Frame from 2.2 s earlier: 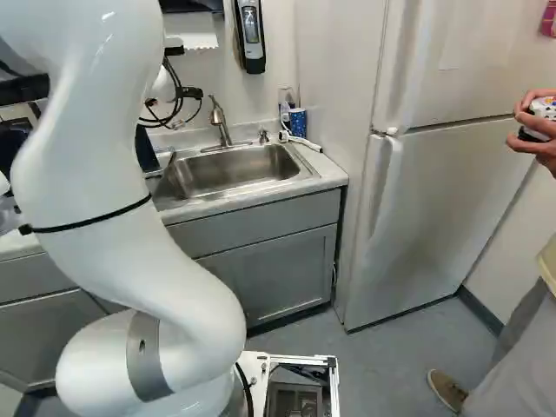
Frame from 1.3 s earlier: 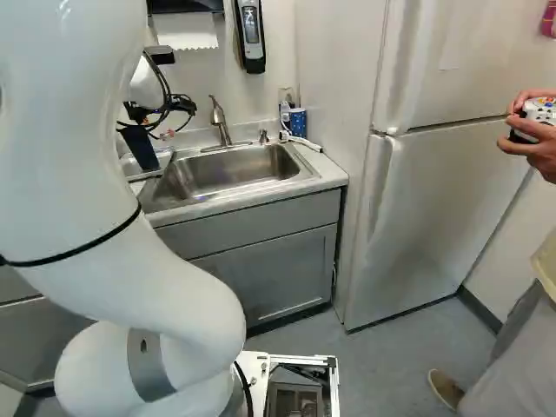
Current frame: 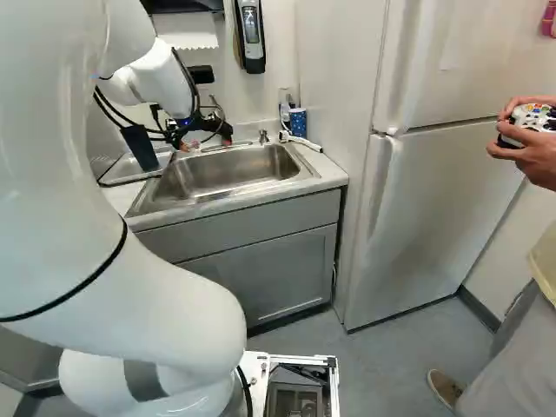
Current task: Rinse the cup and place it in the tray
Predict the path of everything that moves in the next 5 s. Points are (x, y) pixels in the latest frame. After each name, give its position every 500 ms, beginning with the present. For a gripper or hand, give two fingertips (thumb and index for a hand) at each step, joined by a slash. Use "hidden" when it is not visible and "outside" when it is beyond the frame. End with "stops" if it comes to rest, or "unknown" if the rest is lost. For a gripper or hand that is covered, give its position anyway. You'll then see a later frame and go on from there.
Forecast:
robot gripper: (184, 149)/(228, 144) (189, 150)/(233, 143) (191, 149)/(237, 140) (189, 141)/(234, 131) (187, 115)/(234, 112) (187, 88)/(234, 91) (183, 82)/(230, 86) (178, 81)/(225, 84) (171, 80)/(219, 84) (167, 81)/(215, 84) (164, 81)/(212, 84)
hand on the right: (553, 121)/(498, 126) (554, 120)/(500, 124) (554, 119)/(503, 122) (554, 115)/(507, 118) (551, 114)/(504, 119) (547, 119)/(502, 122) (548, 123)/(502, 124) (550, 126)/(504, 126) (553, 129)/(505, 128) (554, 132)/(503, 132) (554, 134)/(498, 136)

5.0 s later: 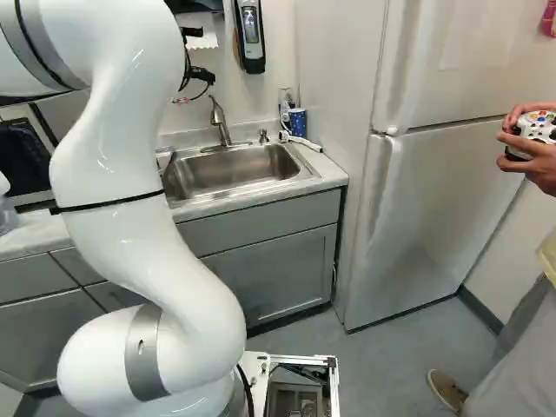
robot gripper: (164, 81)/(212, 84) (164, 81)/(212, 84) (166, 87)/(214, 90) (166, 91)/(214, 94) (167, 92)/(214, 95) (163, 93)/(210, 96) (152, 94)/(200, 97) (144, 98)/(192, 100) (141, 107)/(190, 109) (150, 118)/(200, 120) (163, 129)/(214, 129)
hand on the right: (554, 134)/(498, 136) (554, 135)/(493, 137) (554, 135)/(493, 136) (554, 130)/(496, 128) (554, 129)/(492, 128) (554, 129)/(492, 128) (554, 129)/(493, 129) (554, 133)/(493, 134) (554, 135)/(493, 138) (554, 135)/(490, 142) (553, 131)/(490, 145)

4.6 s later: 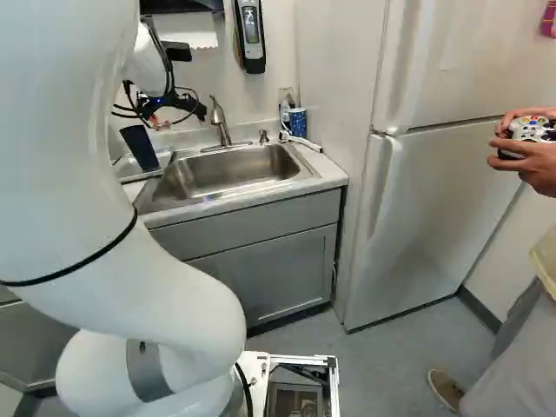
white game controller: (528, 136) (527, 139) (529, 141) (535, 146) (542, 148) (552, 151) hidden hidden (554, 160) (547, 153) (549, 150)
robot gripper: (153, 120)/(202, 122) (166, 131)/(216, 131) (175, 133)/(227, 137) stops
hand on the left: (504, 127)/(498, 136) (503, 129)/(497, 138) (504, 132)/(499, 141) (509, 136)/(504, 147) (518, 139)/(512, 149) (539, 142)/(533, 152) (554, 146)/(550, 151) outside (550, 146)/(545, 153) (533, 142)/(527, 152) (533, 142)/(528, 151)
hand on the right: (553, 135)/(489, 142) (553, 130)/(491, 146) (548, 130)/(486, 157) (554, 154)/(500, 168) (554, 158)/(511, 169) (554, 164)/(531, 172) (554, 168)/(546, 171) outside (554, 164)/(532, 171) (554, 157)/(513, 166) (554, 155)/(520, 164)

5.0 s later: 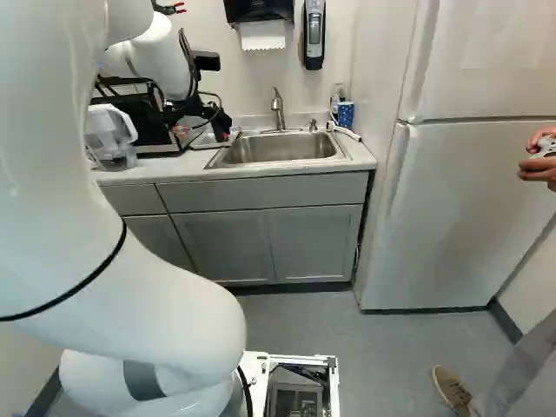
robot gripper: (175, 133)/(227, 137) (175, 133)/(227, 137) (175, 133)/(227, 137) (182, 137)/(231, 139) (191, 143)/(239, 143) (202, 152)/(248, 153) (215, 166)/(260, 167) (223, 180)/(269, 181) (228, 191)/(274, 192) (231, 198)/(276, 198) (232, 202)/(277, 201)

